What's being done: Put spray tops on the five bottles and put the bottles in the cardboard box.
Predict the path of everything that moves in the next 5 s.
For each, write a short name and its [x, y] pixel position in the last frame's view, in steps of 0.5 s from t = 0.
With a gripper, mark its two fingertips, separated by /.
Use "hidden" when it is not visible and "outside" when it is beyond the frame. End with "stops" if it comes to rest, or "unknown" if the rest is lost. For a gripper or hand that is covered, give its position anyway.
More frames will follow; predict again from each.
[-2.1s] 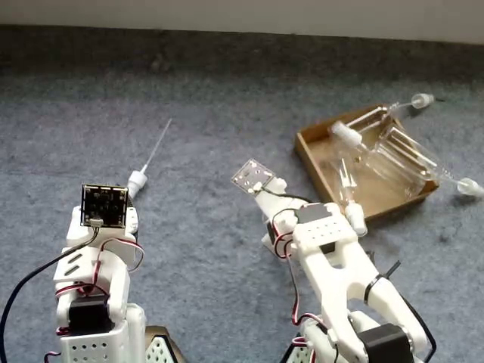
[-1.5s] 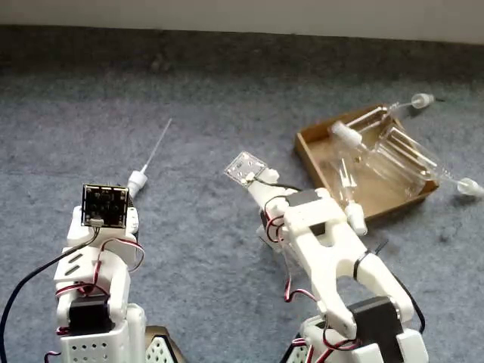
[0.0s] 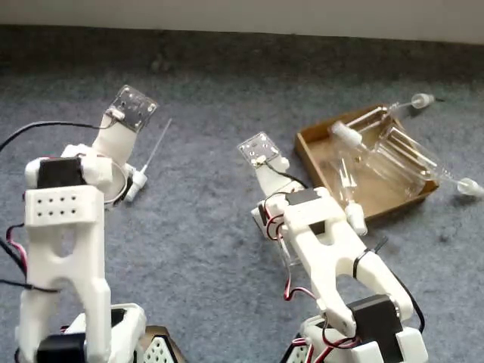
white spray top with tube: [142, 172] [142, 172] [143, 172] [144, 172] [148, 173] [155, 184] [163, 194] stops
left gripper: [107, 192]/[123, 200] [115, 187]/[133, 195] [122, 184]/[141, 192] [126, 186]/[142, 193] [131, 188]/[143, 195] [134, 190]/[142, 201] [137, 192]/[141, 207] [135, 176]/[143, 193] [124, 167]/[151, 174] [116, 179]/[154, 178] [139, 212]/[167, 188]

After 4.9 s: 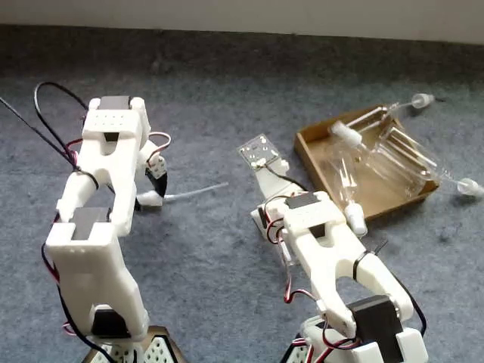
white spray top with tube: [165, 197] [163, 194] [163, 194] [163, 193] [157, 188] [154, 184] [163, 188] [165, 192] [166, 193] [164, 191] [162, 189]
left gripper: [138, 211]/[163, 197] [142, 214]/[185, 156] [142, 220]/[184, 161] [142, 220]/[179, 169] [141, 197]/[160, 188] [141, 183]/[158, 186] [157, 186]/[169, 193] [158, 186]/[175, 190] [159, 185]/[178, 188] [158, 184]/[175, 187] [156, 183]/[173, 185]

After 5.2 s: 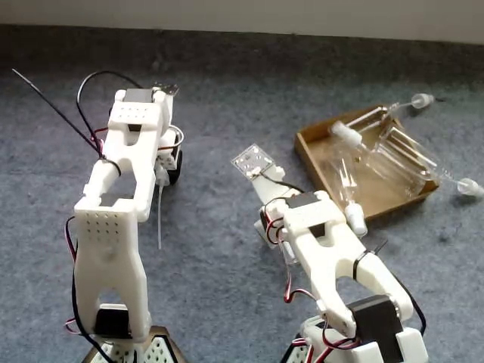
white spray top with tube: [161, 188] [161, 188] [156, 163] [165, 146] [186, 128] [203, 121] [218, 117] [229, 104] [239, 87] [249, 71] [253, 102]
clear plastic bottle: [281, 237] [280, 231] hidden [284, 186] [282, 191] [279, 191] [275, 189] [273, 186] [269, 185] [265, 184] [265, 184]
left gripper: [156, 182]/[172, 185] [156, 182]/[172, 185] [152, 156]/[168, 159] [163, 130]/[181, 133] [188, 106]/[210, 109] [197, 100]/[226, 105] [202, 98]/[238, 105] [212, 84]/[250, 92] [223, 66]/[261, 74] [234, 48]/[271, 57] [238, 79]/[271, 88]
right gripper: [268, 242]/[296, 226] [267, 235]/[293, 219] [258, 196]/[290, 180] [257, 189]/[293, 173] [259, 195]/[295, 178] [255, 191]/[293, 175] [251, 186]/[291, 170] [248, 181]/[287, 163] [244, 178]/[282, 158] [240, 175]/[276, 154] [240, 175]/[276, 154]

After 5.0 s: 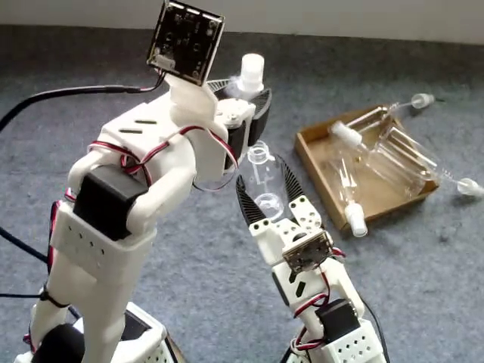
white spray top with tube: [253, 102] [256, 133] [263, 152] [261, 154] [258, 160] [262, 161] [262, 161] [262, 161] [262, 161] [266, 158] [268, 162]
left gripper: [238, 79]/[271, 88] [241, 110]/[271, 120] [251, 132]/[278, 145] [249, 135]/[275, 147] [244, 142]/[271, 154] [248, 147]/[286, 170] [223, 149]/[260, 167] [190, 167]/[204, 174] [216, 208]/[229, 215] [240, 217]/[250, 227] [246, 217]/[256, 230]
right gripper: [240, 175]/[276, 154] [240, 176]/[277, 155] [240, 178]/[278, 157] [239, 179]/[276, 160] [237, 180]/[274, 160] [240, 177]/[276, 158] [239, 177]/[275, 158] [239, 177]/[275, 158] [239, 177]/[276, 159] [240, 176]/[282, 163] [237, 176]/[284, 167]

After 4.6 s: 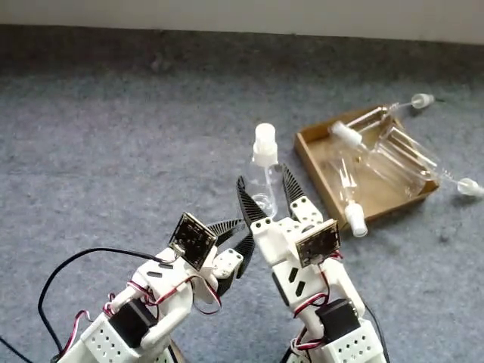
white spray top with tube: [266, 157] [269, 164] [269, 187] [291, 188] [331, 157] [371, 133] [405, 137] [418, 133] [413, 138] [405, 156] [409, 160]
clear plastic bottle: [264, 185] [260, 187] [248, 184] [276, 183] [321, 167] [357, 153] [389, 160] [403, 159] [400, 165] [391, 182] [392, 185]
clear bottle with white spray top: [380, 160] [380, 160] [380, 160] [380, 160] [380, 160] [380, 160] [380, 160] [379, 161] [376, 166] [374, 173] [374, 175]
left gripper: [244, 219]/[254, 229] [246, 216]/[256, 231] [236, 205]/[247, 220] [228, 197]/[241, 204] [215, 191]/[229, 192] [206, 187]/[219, 188] stops
right gripper: [240, 176]/[284, 164] [236, 176]/[284, 167] [225, 181]/[259, 161] [255, 178]/[291, 164] [299, 160]/[337, 152] [339, 145]/[376, 144] [373, 145]/[409, 151] [387, 142]/[422, 151] [382, 150]/[417, 159] [372, 169]/[408, 177] [371, 173]/[410, 181]

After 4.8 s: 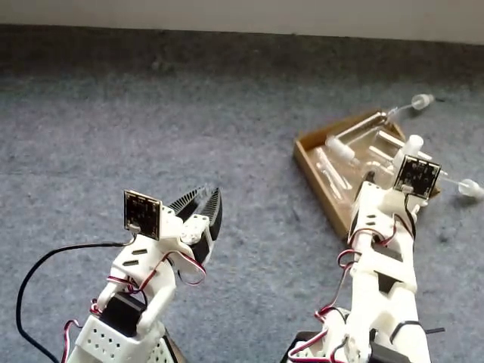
white spray top with tube: [403, 158] [417, 163] [431, 167] [439, 176] hidden hidden [441, 181] stops
clear plastic bottle: [389, 184] [396, 186] [402, 189] [404, 195] hidden hidden [405, 197] stops
left gripper: [206, 187]/[219, 188] [206, 187]/[219, 188] [206, 187]/[219, 188] [206, 187]/[219, 188] [178, 180]/[192, 177] [136, 164]/[149, 163] [129, 183]/[140, 182] [134, 212]/[144, 211] [138, 241]/[147, 242] [138, 259]/[147, 261] [138, 259]/[147, 261]
right gripper: [371, 172]/[407, 179] [372, 175]/[415, 183] [374, 178]/[423, 188] [390, 154]/[439, 164] [379, 134]/[423, 139] [361, 122]/[382, 124] [363, 180]/[375, 179] [342, 202]/[352, 202] [321, 222]/[330, 221] [312, 248]/[321, 248] [309, 258]/[318, 257]

